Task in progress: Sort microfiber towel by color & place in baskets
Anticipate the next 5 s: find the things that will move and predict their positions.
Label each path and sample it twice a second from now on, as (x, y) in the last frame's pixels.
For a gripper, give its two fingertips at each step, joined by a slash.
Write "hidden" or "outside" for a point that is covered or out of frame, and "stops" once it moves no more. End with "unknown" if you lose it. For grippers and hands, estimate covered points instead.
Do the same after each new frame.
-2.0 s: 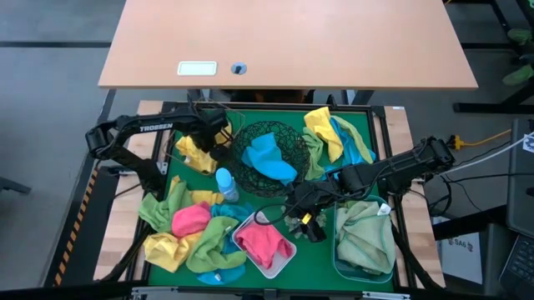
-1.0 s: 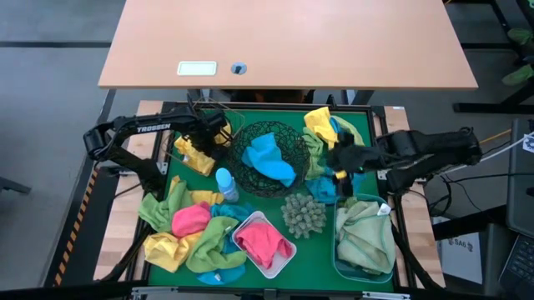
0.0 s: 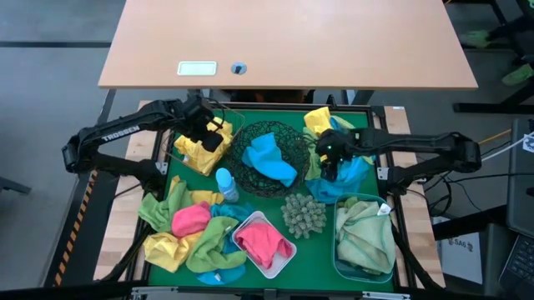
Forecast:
green microfiber towel: (315, 154) (315, 154) (315, 154) (316, 154) (322, 155) (335, 180) (354, 231) (362, 252) (360, 245) (358, 242) (358, 240)
robot's left gripper: (213, 140)/(217, 143) (213, 141)/(217, 144) (213, 140)/(217, 143) (212, 138)/(216, 141) (212, 138)/(216, 141) (212, 138)/(216, 141) (212, 138)/(216, 141) (212, 138)/(216, 141) (212, 138)/(216, 141) (212, 139)/(216, 142) (210, 156)/(213, 159)
robot's right gripper: (319, 166)/(323, 154) (315, 172)/(318, 160) (312, 167)/(313, 163) (316, 156)/(316, 156) (328, 138)/(328, 138) (352, 170)/(351, 170) (374, 238)/(374, 238) (378, 244)/(378, 244) (363, 224)/(364, 223) (351, 236)/(351, 236) (350, 236)/(351, 235)

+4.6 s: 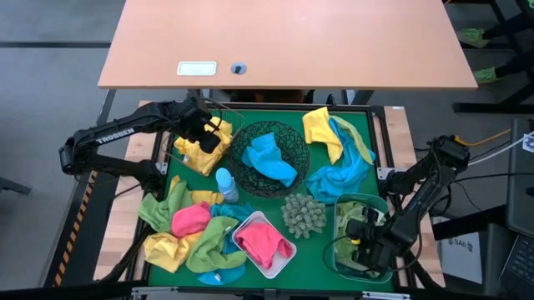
pink microfiber towel: (191, 219) (191, 219) (191, 219) (191, 219) (191, 219) (191, 219) (191, 220) (191, 221) (192, 220) (193, 220) (212, 216)
robot's left gripper: (212, 139)/(216, 142) (209, 162)/(211, 166) (202, 187)/(203, 191) (199, 199)/(200, 203) (197, 219)/(198, 225) (192, 215)/(194, 221) (194, 217)/(195, 223) (196, 217)/(197, 223) (195, 220)/(195, 221) (189, 216)/(189, 216) (207, 214)/(207, 214)
robot's right gripper: (351, 236)/(351, 236) (350, 238)/(351, 235) (352, 248)/(354, 237) (355, 250)/(357, 238) (356, 252)/(357, 239) (358, 253)/(359, 241) (363, 254)/(363, 242) (363, 249)/(363, 236) (353, 236)/(353, 223) (347, 229)/(348, 216) (347, 229)/(348, 216)

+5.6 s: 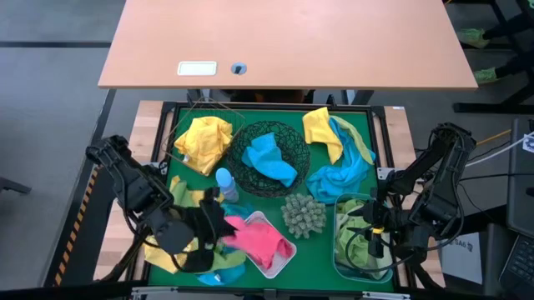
pink microfiber towel: (243, 233) (269, 257) (275, 239) (269, 246) (266, 247) stops
robot's left gripper: (239, 234)/(239, 234) (263, 254)/(263, 254) (271, 234)/(271, 234) (267, 244)/(267, 244) (265, 239)/(265, 239) (262, 243)/(262, 243) (262, 236)/(262, 237) (256, 233)/(254, 241) (253, 232)/(252, 240) (253, 225)/(250, 233) (250, 201)/(248, 211)
robot's right gripper: (347, 229)/(348, 216) (347, 229)/(348, 215) (347, 229)/(349, 216) (347, 229)/(348, 216) (347, 228)/(348, 215) (347, 228)/(348, 215) (347, 229)/(348, 216) (347, 229)/(348, 216) (347, 229)/(348, 216) (341, 217)/(343, 205) (328, 185)/(331, 174)

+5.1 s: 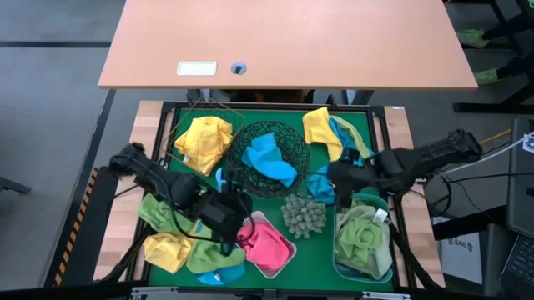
blue microfiber towel: (346, 165) (346, 165) (346, 165) (346, 165) (346, 165) (346, 165) (346, 165) (345, 165) (344, 164) (336, 156) (317, 142)
robot's right gripper: (329, 184)/(331, 173) (336, 173)/(339, 163) (333, 177)/(336, 168) (332, 180)/(335, 171) (332, 180)/(335, 171) (327, 172)/(332, 164) (326, 175)/(332, 168) (330, 176)/(335, 171) (334, 172)/(335, 172) (324, 151)/(324, 151) (310, 115)/(310, 115)

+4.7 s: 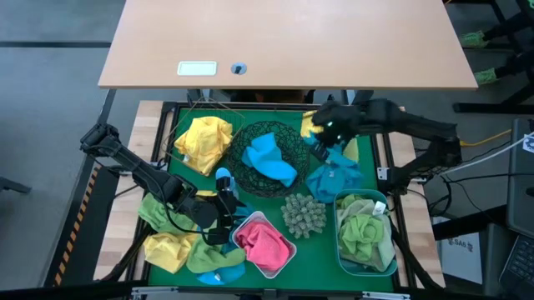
blue microfiber towel: (331, 152) (308, 136) (285, 127) (267, 147) (264, 163) stops
robot's left gripper: (246, 208)/(246, 217) (247, 208)/(246, 217) (247, 208)/(247, 217) (247, 208)/(247, 217) (247, 209)/(247, 218) (240, 228)/(239, 236) (219, 251)/(219, 259) (202, 244)/(205, 251) (204, 244)/(207, 251) (206, 244)/(208, 250) (212, 251)/(212, 251)
robot's right gripper: (316, 138)/(316, 138) (308, 97)/(308, 97) (286, 78)/(286, 78) (264, 120)/(264, 120) (273, 156)/(273, 156) (276, 162)/(276, 162) (275, 166)/(276, 158) (274, 169)/(277, 155) (278, 168)/(281, 155) (279, 162)/(282, 148) (277, 189)/(277, 173)

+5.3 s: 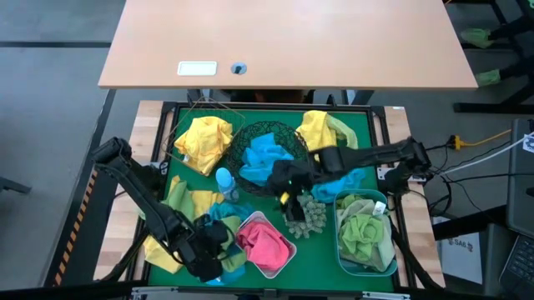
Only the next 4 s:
green microfiber towel: (225, 243) (247, 235) (253, 234) (257, 231) (263, 231) (307, 231) (349, 232) (369, 222) (373, 201)
robot's left gripper: (224, 251)/(224, 251) (252, 228)/(252, 228) (270, 219)/(270, 219) (268, 212)/(268, 212) (269, 207)/(269, 210) (271, 198)/(272, 205) (271, 204)/(271, 211) stops
robot's right gripper: (274, 209)/(271, 192) (265, 231)/(259, 212) (258, 228)/(255, 207) (260, 227)/(258, 208) (263, 220)/(262, 218) (307, 215)/(306, 214) (352, 230)/(352, 230) (375, 213)/(375, 212) (381, 194)/(381, 194)

